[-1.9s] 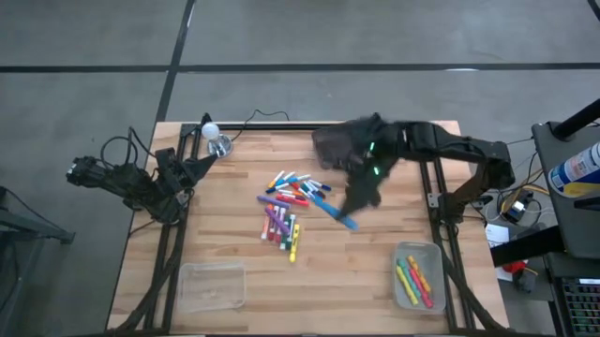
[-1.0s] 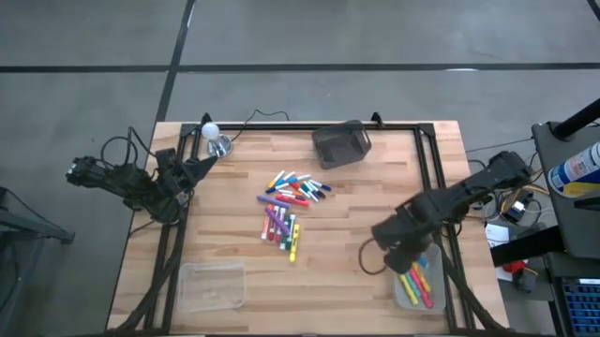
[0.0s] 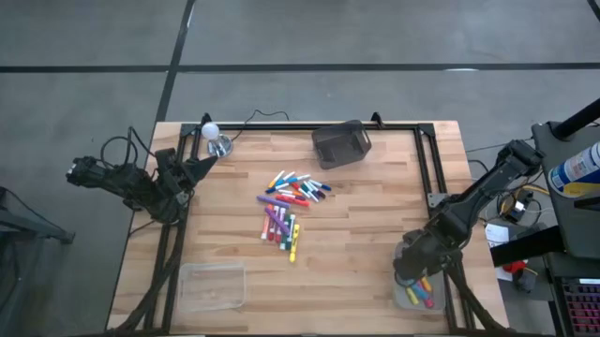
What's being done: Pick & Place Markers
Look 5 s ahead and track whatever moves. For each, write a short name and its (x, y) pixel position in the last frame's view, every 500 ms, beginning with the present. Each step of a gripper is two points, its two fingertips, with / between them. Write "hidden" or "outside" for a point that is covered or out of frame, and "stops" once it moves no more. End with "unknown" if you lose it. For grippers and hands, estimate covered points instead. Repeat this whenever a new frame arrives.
purple marker: (277, 220) (277, 220) (277, 220) (277, 220) hidden hidden hidden hidden (310, 198) (317, 198) (317, 199)
yellow marker: (294, 242) (294, 242) (294, 242) (294, 242) (294, 242) (297, 243) (302, 243) (310, 245) (318, 246) (325, 247) (332, 248)
dark green and white marker: (290, 232) (290, 232) (290, 232) (290, 232) (290, 232) (292, 232) (296, 233) (303, 233) (311, 234) (319, 235) (327, 236)
robot's left gripper: (226, 163)/(225, 163) (233, 178)/(232, 178) (249, 190)/(251, 194) (272, 197)/(273, 210) (283, 217)/(279, 229) (282, 221)/(278, 231) (281, 219)/(280, 221) (287, 205)/(287, 208) (317, 197)/(317, 200) (322, 198)/(322, 201) (322, 198)/(322, 201)
robot's right gripper: (417, 281)/(427, 277) (377, 242)/(384, 240) (369, 232)/(376, 229) (371, 233)/(375, 228) (371, 232)/(375, 226) (370, 230)/(374, 225) (370, 230)/(374, 225) (363, 229)/(366, 223) (346, 218)/(349, 210) (334, 206)/(338, 193) (325, 204)/(328, 195)

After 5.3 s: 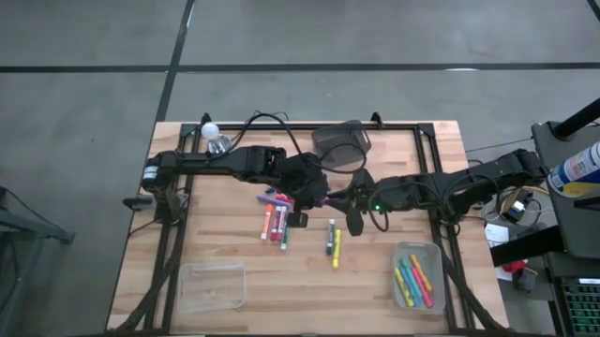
purple marker: (316, 199) (317, 199) (319, 199) (320, 198) (321, 198) (322, 198) (322, 198) (352, 215) (389, 238) (424, 264) (424, 272)
robot's left gripper: (321, 199)/(321, 202) (323, 198)/(322, 202) (323, 198)/(323, 201) (323, 198)/(322, 201) (323, 198)/(322, 201) (323, 198)/(322, 201) (322, 198)/(322, 202) (319, 187)/(318, 197) stops
robot's right gripper: (326, 203)/(327, 200) (326, 215)/(328, 203) (326, 209)/(328, 202) (326, 206)/(327, 203) (324, 200)/(327, 192) (324, 203)/(327, 197) (325, 201)/(326, 199) (331, 213)/(332, 211) (382, 241)/(384, 239) (431, 265)/(433, 263) (425, 272)/(428, 270)

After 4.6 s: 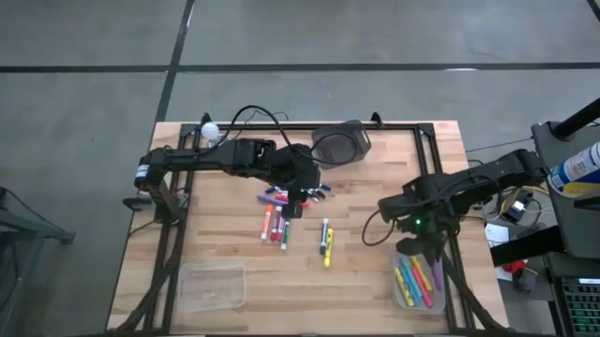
purple marker: (433, 271) (421, 272) (415, 276) (410, 274) stops
violet marker: (274, 201) (274, 201) (274, 201) (274, 201) (274, 201) hidden hidden (274, 201) (276, 199) (301, 179) (320, 168)
robot's left gripper: (315, 184)/(314, 195) (315, 184)/(314, 195) (313, 185)/(313, 195) (304, 190)/(303, 200) (288, 190)/(288, 199) (272, 197)/(270, 205) (270, 197)/(268, 205) (271, 198)/(270, 202) (273, 198)/(273, 200) (299, 177)/(299, 179) (311, 173)/(311, 175)
robot's right gripper: (434, 267)/(437, 265) (424, 272)/(427, 270) (418, 272)/(424, 268) (401, 266)/(408, 261) (372, 238)/(379, 234) (366, 229)/(372, 225) (365, 228)/(371, 224) (363, 225)/(370, 220) (360, 223)/(365, 218) (345, 213)/(348, 208) (329, 191)/(333, 185)

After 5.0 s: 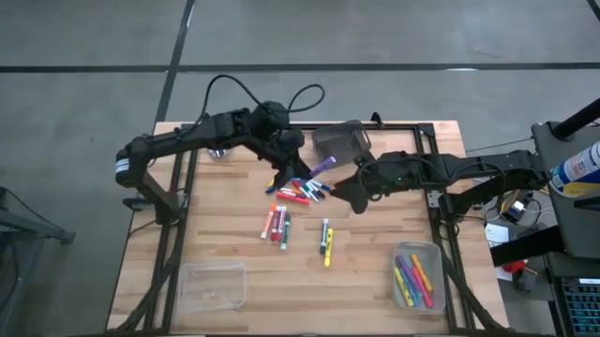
violet marker: (320, 168) (324, 167) (329, 174) (349, 215) (407, 270) (405, 276) (403, 276) stops
robot's left gripper: (311, 173)/(311, 175) (315, 174)/(315, 176) (315, 174)/(315, 176) (309, 167)/(311, 174) (308, 168)/(309, 175) (301, 172)/(302, 179) (297, 174)/(298, 182) (296, 174)/(296, 182) (296, 185)/(296, 193) (293, 192)/(293, 200) (289, 197)/(289, 204)
robot's right gripper: (330, 193)/(334, 187) (323, 168)/(329, 162) (316, 168)/(318, 166) (343, 214)/(344, 214) (413, 264)/(416, 263) (417, 275)/(419, 274) (407, 276)/(419, 272) (372, 240)/(382, 236) (354, 196)/(361, 188) (350, 194)/(357, 185) (350, 194)/(357, 185)

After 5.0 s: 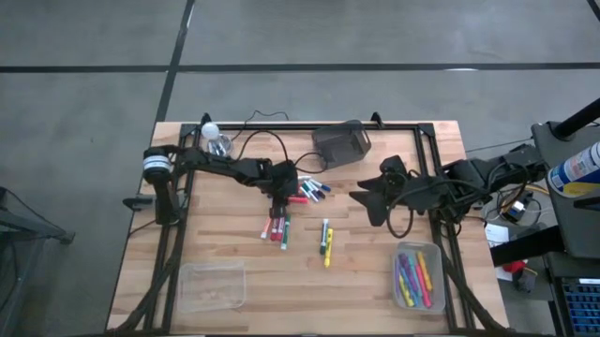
red marker: (292, 198) (291, 198) (320, 168) (332, 149) (336, 148) (336, 151) (346, 161) (367, 191) (391, 232) (410, 266) (415, 277)
robot's left gripper: (289, 197)/(289, 204) (290, 198)/(290, 201) (318, 168)/(318, 171) (331, 149)/(331, 150) (335, 151)/(336, 152) (333, 154)/(334, 156) (325, 163)/(327, 168) stops
robot's right gripper: (350, 194)/(357, 185) (350, 192)/(357, 183) (350, 173)/(359, 165) (348, 139)/(356, 138) (329, 139)/(336, 139) (329, 143)/(331, 143) (338, 150)/(340, 150) (360, 188)/(363, 188) (382, 227)/(384, 227) (407, 261)/(409, 261) (411, 270)/(413, 269)

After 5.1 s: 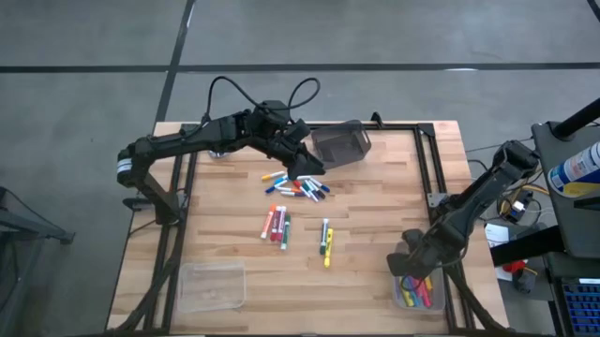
orange and white marker: (267, 222) (267, 222) (267, 222) (267, 222) (267, 222) (267, 222) (266, 222) (264, 221) (262, 220) (267, 215) (275, 207)
robot's left gripper: (322, 165)/(324, 171) (320, 167)/(322, 173) (320, 167)/(322, 173) (320, 170)/(322, 177) (309, 187)/(313, 194) (290, 203)/(296, 210) (267, 210)/(274, 217) (265, 212)/(272, 219) (267, 214)/(268, 216) (270, 210)/(272, 212) (286, 199)/(287, 201)
robot's right gripper: (410, 273)/(413, 273) (409, 276)/(414, 275) (407, 285)/(425, 282) (404, 259)/(423, 258) (396, 249)/(413, 247) (395, 249)/(412, 246) (394, 248)/(411, 244) (394, 247)/(411, 244) (393, 245)/(409, 242) (389, 239)/(403, 237) (381, 233)/(395, 230)

